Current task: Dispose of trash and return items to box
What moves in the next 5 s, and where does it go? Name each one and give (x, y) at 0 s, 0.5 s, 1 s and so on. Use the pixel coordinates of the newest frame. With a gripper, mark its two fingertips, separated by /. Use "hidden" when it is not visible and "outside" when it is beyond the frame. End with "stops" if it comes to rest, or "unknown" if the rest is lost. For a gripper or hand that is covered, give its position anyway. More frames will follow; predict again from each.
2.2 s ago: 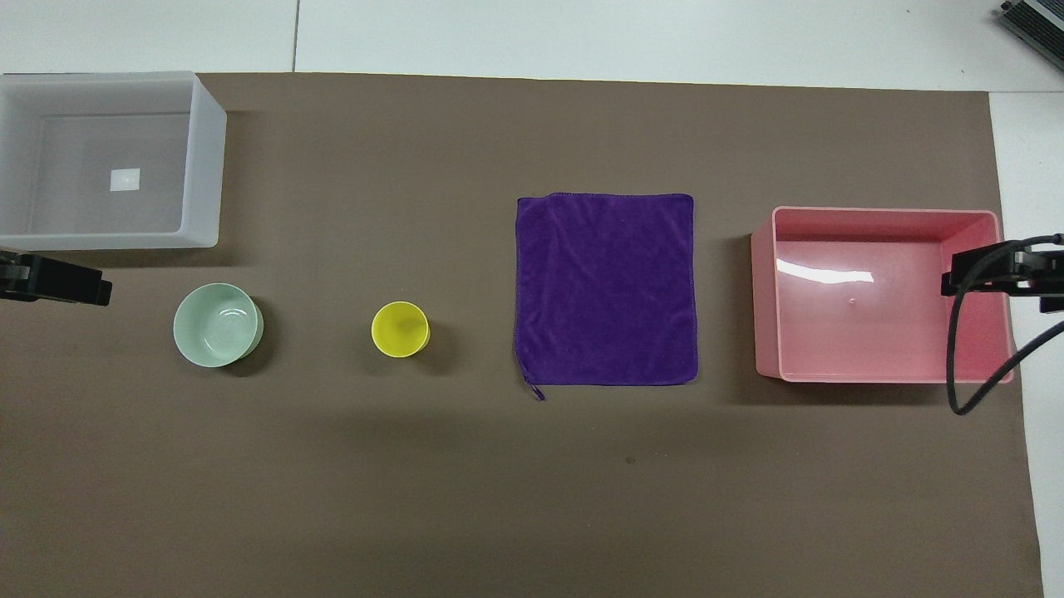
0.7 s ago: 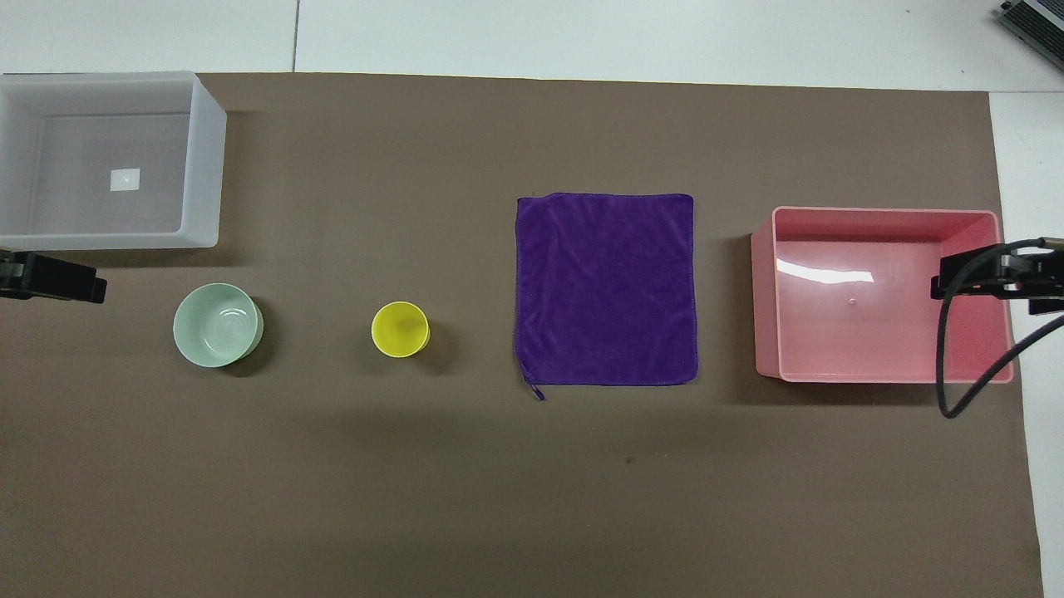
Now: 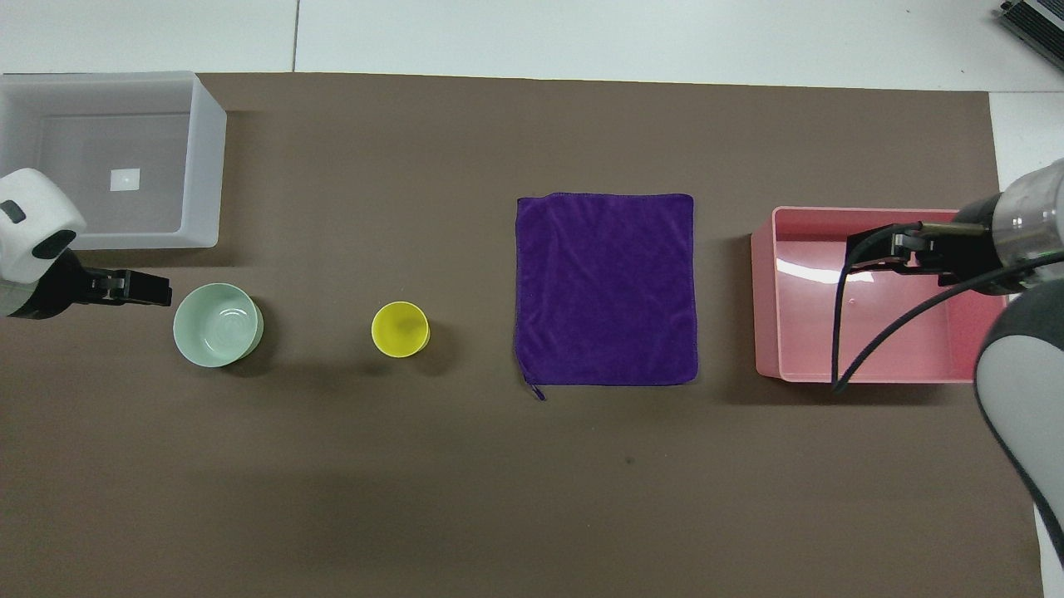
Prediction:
pale green bowl: (218, 324) (218, 324) (218, 324) (219, 324) (224, 325) (219, 321) (193, 277) (169, 216) (137, 161) (100, 125) (95, 132)
robot's left gripper: (162, 293)/(85, 292) (201, 315)/(135, 316) (208, 326)/(146, 329) (217, 333)/(161, 336) (199, 336)/(191, 337) (190, 324)/(187, 324) (156, 280)/(153, 281) (133, 218)/(131, 218) (94, 163)/(92, 163) (64, 135)/(62, 135) (56, 143)/(54, 143)
robot's right gripper: (937, 272)/(849, 261) (870, 251)/(790, 243) (778, 238)/(704, 228) (757, 225)/(686, 215) (748, 229)/(677, 220) (723, 237)/(655, 231) (685, 251)/(621, 249) (637, 251)/(577, 253) (628, 262)/(571, 264) (628, 268)/(572, 270) (623, 272)/(579, 273)

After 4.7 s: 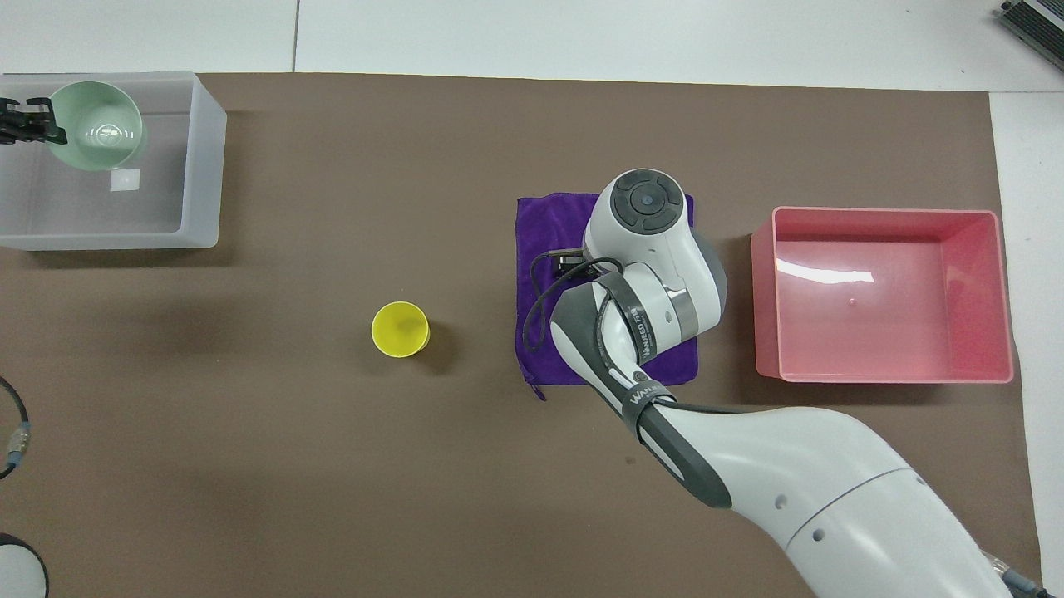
pale green bowl: (95, 125) (95, 137) (92, 147) (106, 158) stops
purple cloth: (605, 291) (605, 291) (609, 290) (610, 277) (631, 256) (690, 240) (811, 242) (881, 269) (876, 291) (867, 299) (859, 303)
robot's left gripper: (58, 134)/(55, 134) (58, 146)/(56, 146) (53, 152)/(50, 152) (68, 163)/(66, 163) (86, 159)/(37, 165) (79, 139)/(12, 146) (87, 119)/(12, 116) (175, 173)/(103, 163) (306, 239)/(240, 228) (368, 286)/(305, 277) (395, 321)/(335, 311)
robot's right gripper: (628, 270)/(574, 273) (614, 272)/(588, 273) (604, 274)/(602, 274) (613, 251)/(611, 251) (657, 226)/(655, 226) (740, 208)/(738, 208) (888, 213)/(886, 213) (951, 252)/(949, 252) (937, 274)/(935, 274) (903, 287)/(901, 287) (887, 295)/(885, 295)

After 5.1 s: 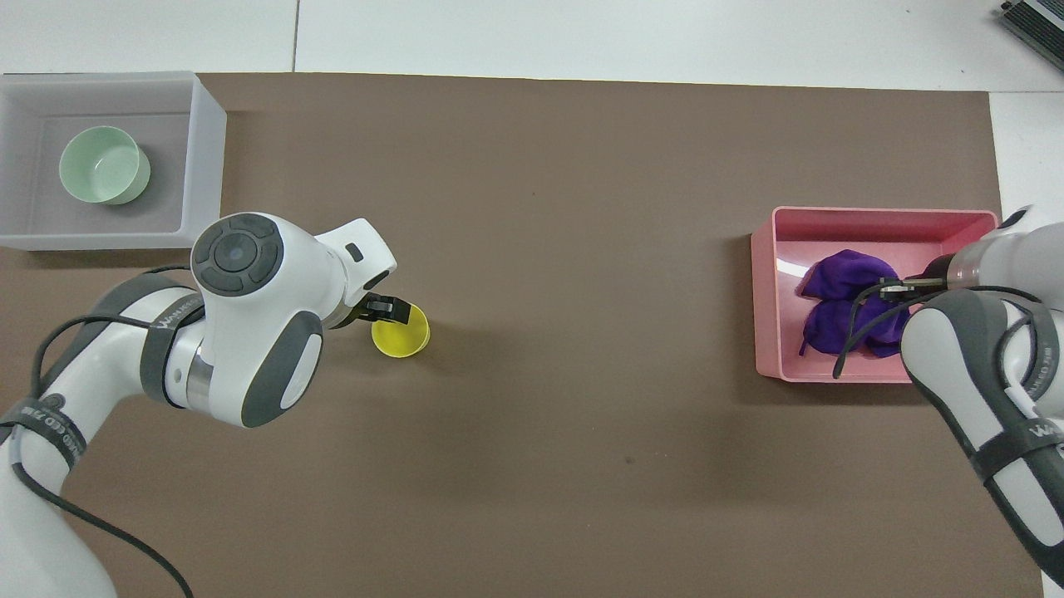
yellow cup: (401, 329) (401, 329) (407, 328) (362, 282) (265, 193) (154, 146) (88, 138) (68, 137) (88, 150) (78, 151) (78, 153)
robot's left gripper: (394, 325)/(335, 317) (384, 321)/(363, 319) (389, 326)/(387, 325) (358, 289)/(357, 289) (246, 198)/(244, 198) (126, 151)/(124, 151) (29, 140)/(27, 141) (36, 142)/(34, 142) (58, 152)/(56, 153) (51, 155)/(49, 155) (49, 155)/(47, 155)
robot's right gripper: (887, 295)/(885, 295) (898, 293)/(875, 293) (953, 269)/(885, 266) (988, 249)/(913, 241) (1018, 250)/(932, 239) outside/(982, 270) outside/(981, 288) (1061, 300)/(962, 290) outside/(967, 289) stops

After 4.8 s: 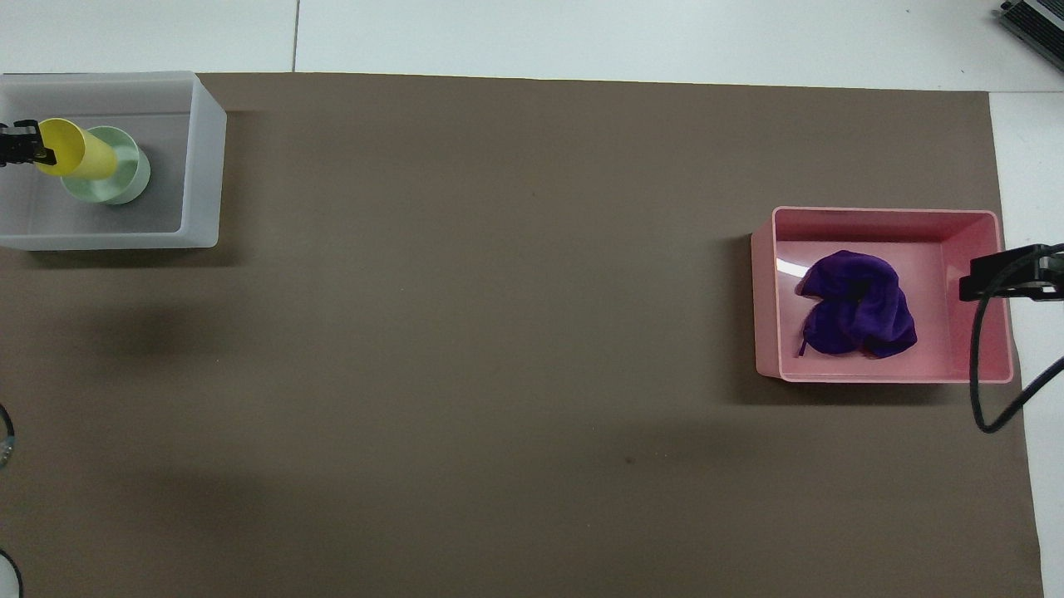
yellow cup: (73, 149) (86, 159) (94, 164) stops
robot's left gripper: (46, 156)/(44, 156) (57, 161)/(55, 161) (71, 164)/(46, 171) (67, 151)/(8, 165) (68, 110)/outside (107, 137)/(25, 134) (121, 196)/(30, 185) (99, 256)/(2, 243) (91, 274)/outside (87, 282)/outside (66, 282)/outside

